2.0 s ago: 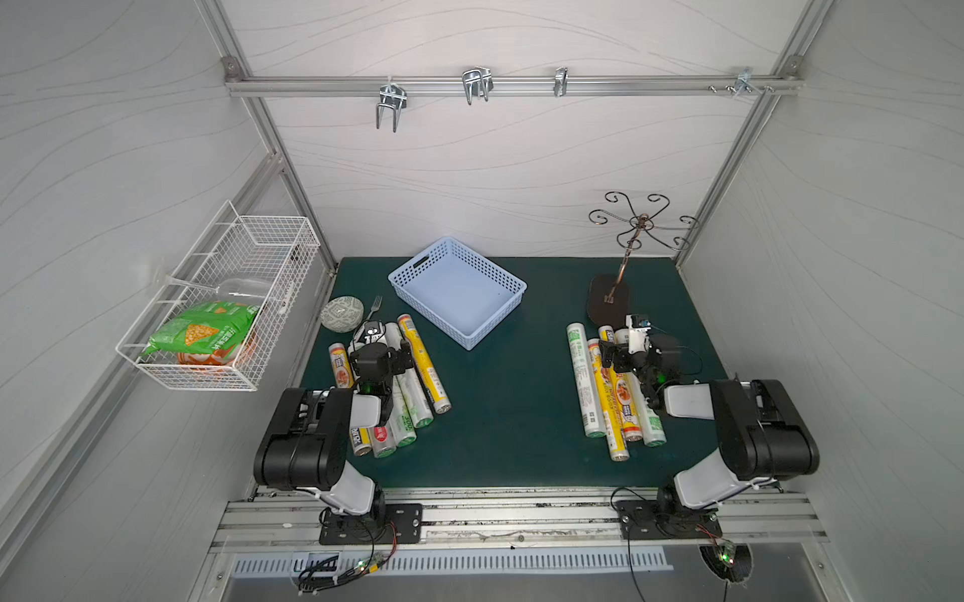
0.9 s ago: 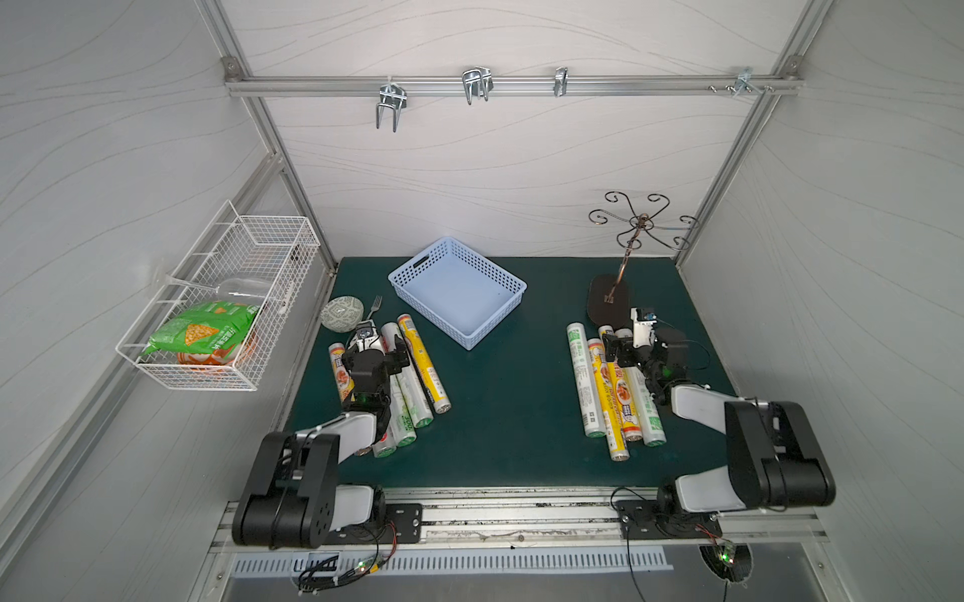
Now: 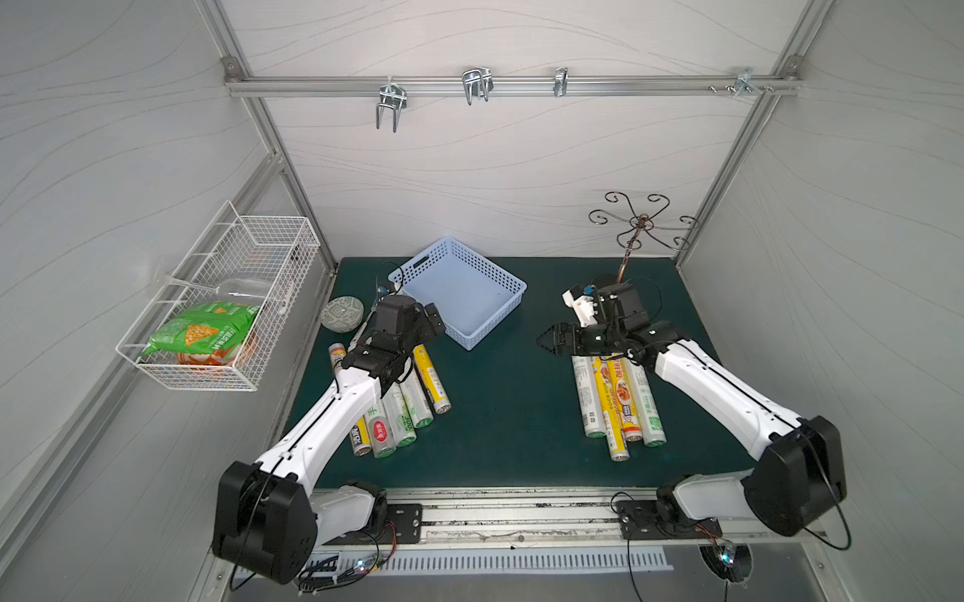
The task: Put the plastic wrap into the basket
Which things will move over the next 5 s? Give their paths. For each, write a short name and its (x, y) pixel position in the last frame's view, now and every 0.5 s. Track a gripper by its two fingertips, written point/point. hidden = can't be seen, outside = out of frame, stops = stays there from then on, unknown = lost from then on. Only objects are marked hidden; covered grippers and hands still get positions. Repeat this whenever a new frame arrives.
light blue plastic basket: (458, 292) (458, 292) (458, 292) (469, 300) (480, 308) (492, 319) (502, 344) (509, 356) (515, 366) (521, 375) (519, 375)
robot's left gripper: (401, 325)/(436, 310) (412, 318)/(441, 302) (419, 317)/(438, 306) (430, 315)/(437, 311) (443, 324)/(447, 322) (452, 343)/(455, 342) (458, 363)/(461, 362) (470, 391)/(472, 391) (468, 392)/(481, 389) (440, 372)/(465, 368) (414, 366)/(448, 361)
robot's right gripper: (537, 341)/(562, 342) (509, 364)/(536, 362) (503, 366)/(530, 363) (503, 366)/(529, 363) (503, 365)/(529, 362) (515, 364)/(540, 364) (544, 366)/(573, 368) (576, 369)/(603, 372) (582, 375)/(606, 377) (579, 382)/(602, 383) (574, 389)/(596, 388)

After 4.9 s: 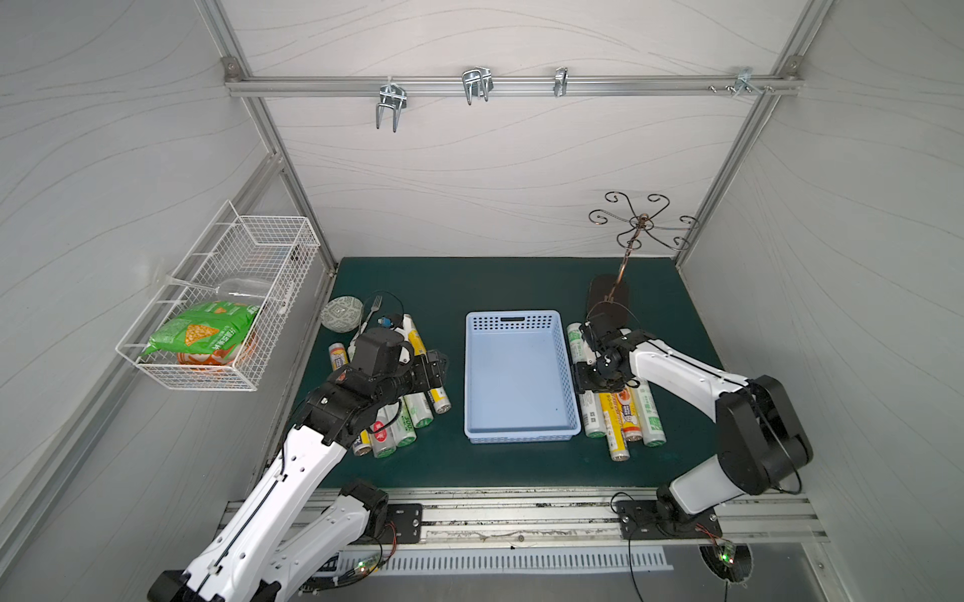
white and green plastic wrap roll: (584, 379) (583, 379) (580, 376) (586, 362) (569, 362) (545, 364) (543, 370) stops
robot's left gripper: (415, 366)/(448, 360) (414, 370)/(448, 364) (407, 377)/(444, 369) (393, 381)/(431, 372) (383, 388)/(422, 378) (381, 392)/(419, 380) (384, 397)/(422, 386) (388, 398)/(425, 386) (393, 395)/(430, 384) (392, 395)/(429, 383) (396, 386)/(435, 376)
robot's right gripper: (573, 388)/(596, 388) (572, 390)/(594, 389) (571, 387)/(589, 386) (580, 377)/(599, 377) (549, 363)/(568, 364) (531, 372)/(550, 373) (532, 379)/(551, 380) (535, 385)/(553, 386) (531, 384)/(552, 385) (532, 375)/(555, 375) (536, 363)/(563, 361)

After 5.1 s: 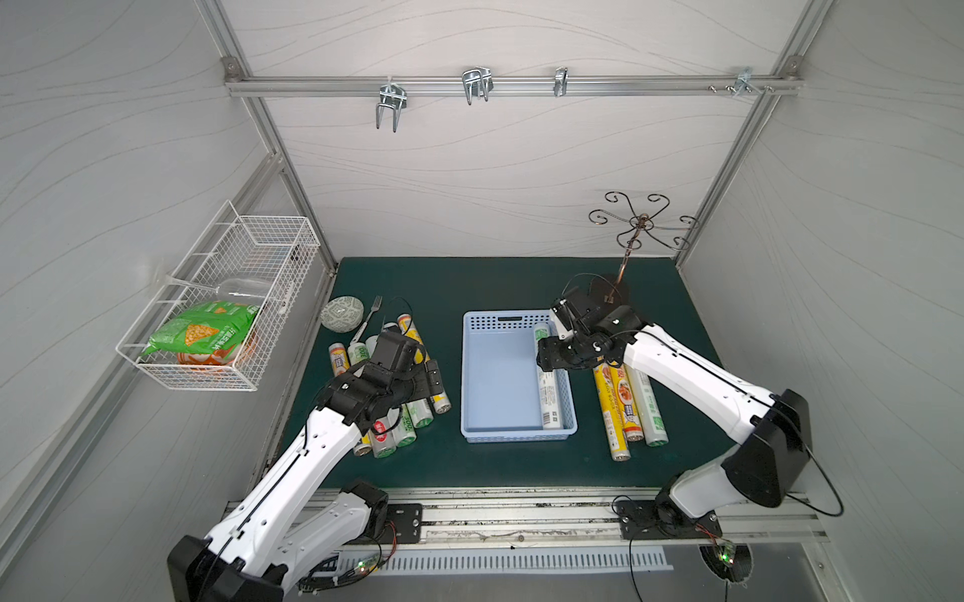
yellow plastic wrap roll: (423, 363) (423, 363) (423, 363) (423, 363) (426, 362) (429, 361) (434, 359) (434, 357) (429, 350) (446, 354) (479, 365)
robot's left gripper: (400, 385)/(438, 375) (405, 376)/(442, 364) (408, 374)/(444, 360) (416, 370)/(449, 357) (419, 371)/(448, 360) (424, 370)/(449, 360) (427, 367)/(447, 360) (429, 363)/(443, 358) (424, 356)/(439, 351) (435, 352)/(451, 347) (479, 365)/(494, 362)
robot's right gripper: (538, 362)/(566, 360) (560, 362)/(593, 361) (587, 361)/(623, 368) (592, 367)/(628, 374) stops

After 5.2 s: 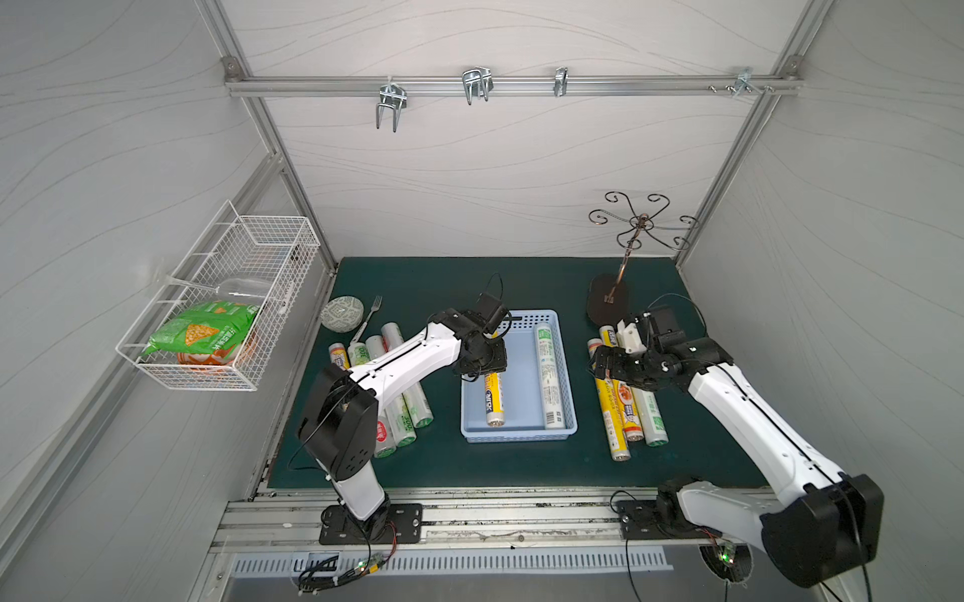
yellow plastic wrap roll: (493, 369) (500, 373) (509, 375) (515, 373) (518, 374) (527, 375) stops
robot's left gripper: (488, 370)/(503, 367) (499, 376)/(514, 374) (504, 379)/(519, 376) (511, 377)/(525, 375) (512, 381)/(527, 380) (522, 388)/(542, 386) (513, 370)/(535, 368) (463, 360)/(492, 356) (415, 358)/(455, 348) (405, 359)/(446, 349) (405, 360)/(446, 350)
robot's right gripper: (588, 368)/(623, 377) (588, 370)/(623, 380) (587, 371)/(623, 381) (588, 371)/(623, 380) (590, 373)/(625, 381) (591, 373)/(627, 382) (593, 373)/(629, 382) (591, 381)/(623, 387) (587, 392)/(619, 394) stops

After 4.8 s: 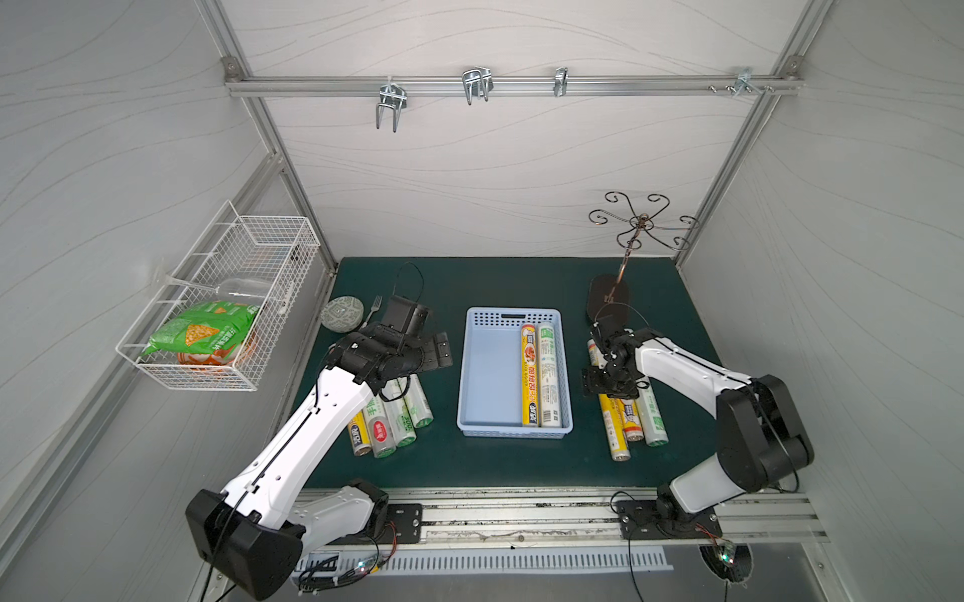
yellow plastic wrap roll: (607, 399) (601, 393) (596, 388) (577, 381) (548, 373) (520, 366) (507, 364) (504, 370) (494, 374) (485, 375) (484, 375)
robot's right gripper: (584, 395)/(614, 397) (583, 401)/(608, 401) (584, 394)/(599, 395) (577, 362)/(592, 363) (531, 347)/(543, 352) (504, 358)/(516, 362) (498, 364)/(511, 368) (497, 371)/(510, 375) (495, 374)/(512, 378) (491, 371)/(509, 376) (501, 363)/(523, 366)

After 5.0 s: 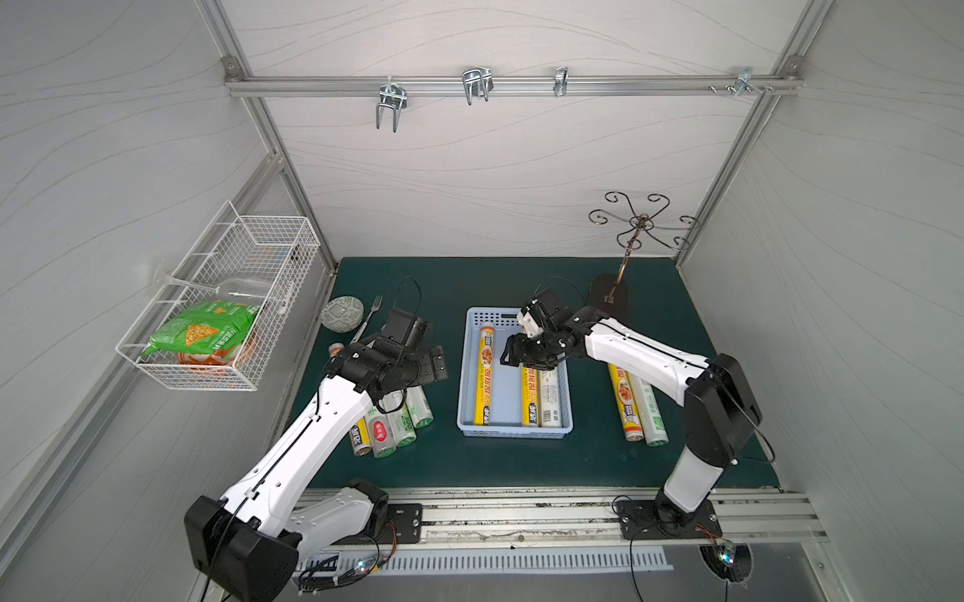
white plastic wrap roll with green label: (407, 373) (407, 373) (407, 373) (407, 373) (408, 373) (414, 371) (420, 369) (426, 366) (441, 348) (482, 354) (500, 367)
robot's left gripper: (399, 375)/(440, 364) (397, 379)/(435, 365) (392, 380)/(427, 363) (394, 384)/(427, 368) (401, 384)/(429, 369) (408, 381)/(433, 369) (414, 378)/(435, 368) (422, 374)/(438, 366) (434, 347)/(453, 340) (475, 352)/(495, 350) (493, 363)/(513, 362)
robot's right gripper: (501, 363)/(523, 366) (533, 372)/(557, 376) (564, 366)/(591, 373) (568, 367)/(597, 374) stops

